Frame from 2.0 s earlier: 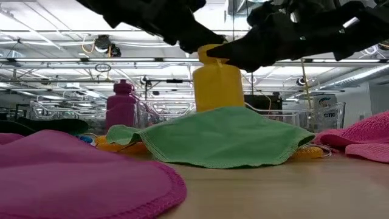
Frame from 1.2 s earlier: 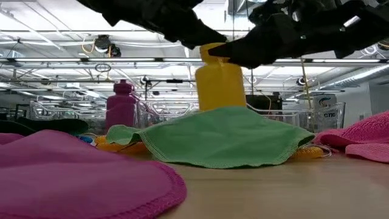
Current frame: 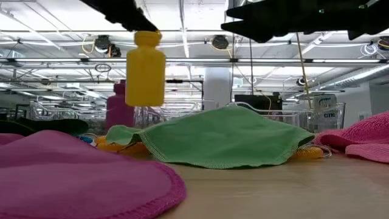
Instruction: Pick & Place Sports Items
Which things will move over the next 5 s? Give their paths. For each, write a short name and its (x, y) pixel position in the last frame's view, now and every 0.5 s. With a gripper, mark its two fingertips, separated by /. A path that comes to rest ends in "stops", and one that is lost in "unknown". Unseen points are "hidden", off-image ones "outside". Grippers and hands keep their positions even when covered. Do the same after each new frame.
yellow water bottle: (145, 71) (109, 69) (85, 77) (80, 91) (84, 103) (82, 106) (79, 107) (77, 108) stops
left gripper: (157, 32)/(159, 30) (122, 37)/(124, 35) (99, 48)/(101, 46) (94, 64)/(95, 63) (94, 78)/(95, 76) (92, 81)/(93, 79) (94, 68)/(94, 64) (99, 45)/(97, 39) (104, 22)/(100, 14) (123, 15)/(117, 5) (158, 26)/(155, 13)

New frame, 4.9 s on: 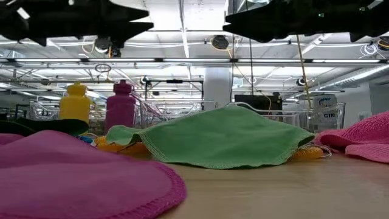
left gripper: (154, 25)/(150, 13) (170, 28)/(174, 12) (185, 33)/(194, 15) (224, 15)/(231, 0) (236, 8)/(241, 0) (236, 7)/(241, 0) (235, 9)/(239, 0) (235, 9)/(240, 0) (236, 14)/(243, 2) (236, 24)/(249, 8) (210, 23)/(220, 11)

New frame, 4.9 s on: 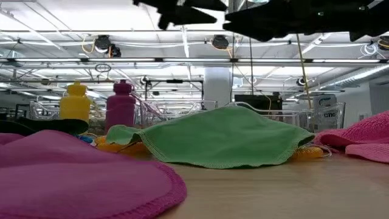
light green cloth: (219, 138) (219, 138) (219, 138) (219, 138) (219, 138) (219, 138) (219, 138) (219, 138) (209, 134) (201, 112) (192, 89)
left gripper: (218, 20)/(228, 8) (182, 33)/(189, 26) (146, 47)/(150, 44) (164, 49)/(169, 47) (163, 56)/(173, 48) (149, 65)/(163, 49) (144, 70)/(158, 52) (148, 64)/(162, 45) (147, 66)/(161, 46) (143, 66)/(160, 49) (174, 51)/(173, 38)
right gripper: (222, 27)/(224, 17) (222, 27)/(224, 17) (222, 27)/(224, 16) (222, 26)/(224, 12) (219, 27)/(222, 12) (224, 44)/(218, 35) (246, 85)/(217, 84) (245, 108)/(214, 106) (229, 109)/(215, 104) (207, 82)/(203, 78) (194, 64)/(193, 63)

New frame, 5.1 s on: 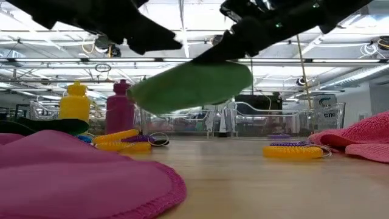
light green cloth: (190, 85) (190, 82) (190, 80) (189, 78) (186, 75) (176, 69) (180, 88) (183, 107) (184, 117) (184, 119) (186, 108)
left gripper: (182, 47)/(176, 35) (181, 56)/(175, 48) (180, 66)/(175, 60) (179, 73)/(176, 69) (175, 69)/(173, 66) (177, 60)/(175, 58) (178, 80)/(176, 78) (179, 99)/(177, 97) (180, 108)/(178, 106) (181, 108)/(178, 106) (181, 96)/(179, 94)
right gripper: (193, 61)/(191, 60) (191, 57)/(189, 56) (188, 53)/(187, 51) (187, 51)/(186, 48) (190, 50)/(189, 48) (205, 54)/(204, 51) (212, 48)/(211, 45) (219, 42)/(219, 39) (223, 39)/(222, 37) stops

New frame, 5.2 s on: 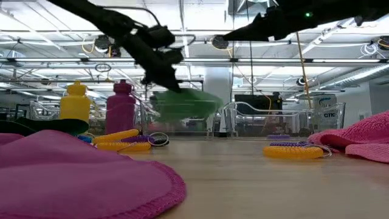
light green cloth: (187, 105) (193, 87) (200, 83) (205, 78) (207, 71) (208, 63) stops
left gripper: (181, 92)/(179, 90) (196, 72)/(195, 69) (200, 67)/(199, 64) (204, 60)/(204, 58) (212, 50)/(212, 47) (217, 42)/(217, 39) (217, 38)/(217, 35) (214, 35)/(214, 29) (212, 29)/(210, 17) (216, 29)/(215, 19) (224, 36)/(226, 33)
right gripper: (223, 39)/(222, 37) (215, 51)/(214, 48) (213, 57)/(213, 54) (214, 61)/(214, 58) (220, 63)/(221, 61) (223, 62)/(225, 59) (221, 59)/(223, 57) (218, 58)/(220, 56) stops

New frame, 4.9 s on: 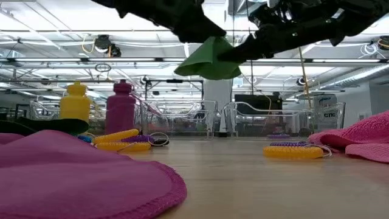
light green cloth: (210, 61) (212, 60) (213, 60) (212, 59) (212, 59) (211, 59) (201, 67) (189, 76) (181, 90) (182, 109) (182, 118)
left gripper: (224, 35)/(226, 32) (223, 41)/(224, 39) (223, 40)/(225, 38) (222, 42)/(222, 39) (221, 45)/(220, 42) (221, 48)/(220, 45) (211, 56)/(210, 54) (199, 66)/(198, 63) (192, 80)/(191, 78) (193, 100)/(191, 97) (191, 109)/(189, 108)
right gripper: (217, 58)/(219, 56) (216, 58)/(218, 55) (215, 57)/(217, 55) (215, 56)/(217, 54) (215, 56)/(216, 54) (217, 57)/(218, 55) (222, 55)/(222, 53) (227, 53)/(226, 50) stops

